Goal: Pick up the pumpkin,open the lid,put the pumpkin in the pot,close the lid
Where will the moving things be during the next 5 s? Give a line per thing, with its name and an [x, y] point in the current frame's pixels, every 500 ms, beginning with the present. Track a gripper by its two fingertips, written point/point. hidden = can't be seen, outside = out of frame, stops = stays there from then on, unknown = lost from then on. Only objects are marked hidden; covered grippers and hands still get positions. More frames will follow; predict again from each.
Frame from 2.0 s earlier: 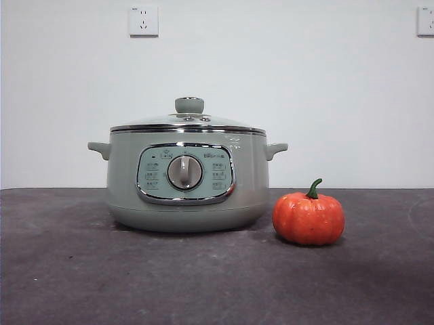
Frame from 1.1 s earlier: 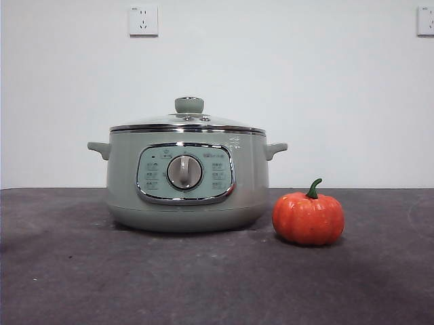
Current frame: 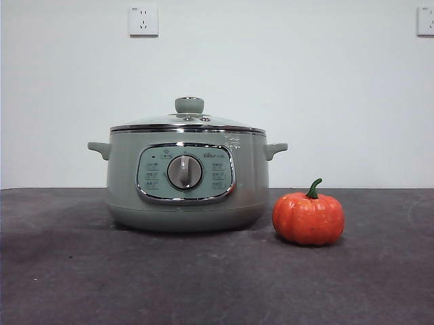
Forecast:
orange pumpkin: [309, 217] [309, 217] [309, 217] [309, 217] [309, 217] [313, 194] [343, 44] [369, 3] stops
left gripper: outside outside outside outside outside outside [66, 27]/[96, 3] [160, 82]/[200, 63] [172, 111]/[213, 100] [170, 113]/[211, 106] [178, 112]/[204, 108]
right gripper: outside outside [371, 80]/[408, 94] [286, 176]/[337, 184] [278, 221]/[338, 218] [284, 198]/[343, 195] [312, 39]/[379, 52] [334, 0]/[408, 9] stops

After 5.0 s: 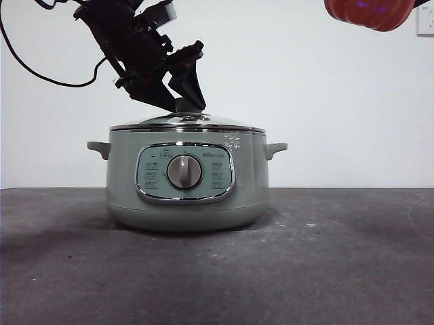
orange pumpkin: [370, 3] [364, 2] [314, 16] [227, 67] [195, 104] hidden hidden hidden hidden hidden hidden
glass pot lid with green knob: [188, 121] [179, 96] [162, 53] hidden hidden hidden hidden [125, 24] [155, 66] [182, 103] [187, 118]
left gripper: [178, 112]/[204, 108] [167, 83]/[196, 79] [149, 31]/[180, 28] outside outside outside outside outside [161, 70]/[188, 67] [173, 87]/[199, 84] [179, 107]/[204, 104]
right gripper: [334, 0]/[409, 9] [329, 0]/[401, 8] [283, 12]/[344, 24] [201, 59]/[251, 77] [170, 125]/[217, 133] [174, 147]/[220, 152] [182, 118]/[229, 122] outside outside outside outside

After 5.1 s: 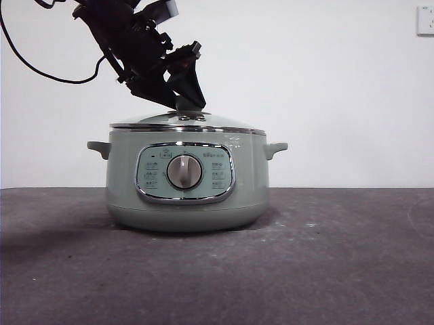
left gripper: [179, 109]/[204, 106] [179, 109]/[204, 106] [177, 109]/[206, 106] [161, 87]/[200, 76] [127, 32]/[169, 8] outside outside outside outside outside outside

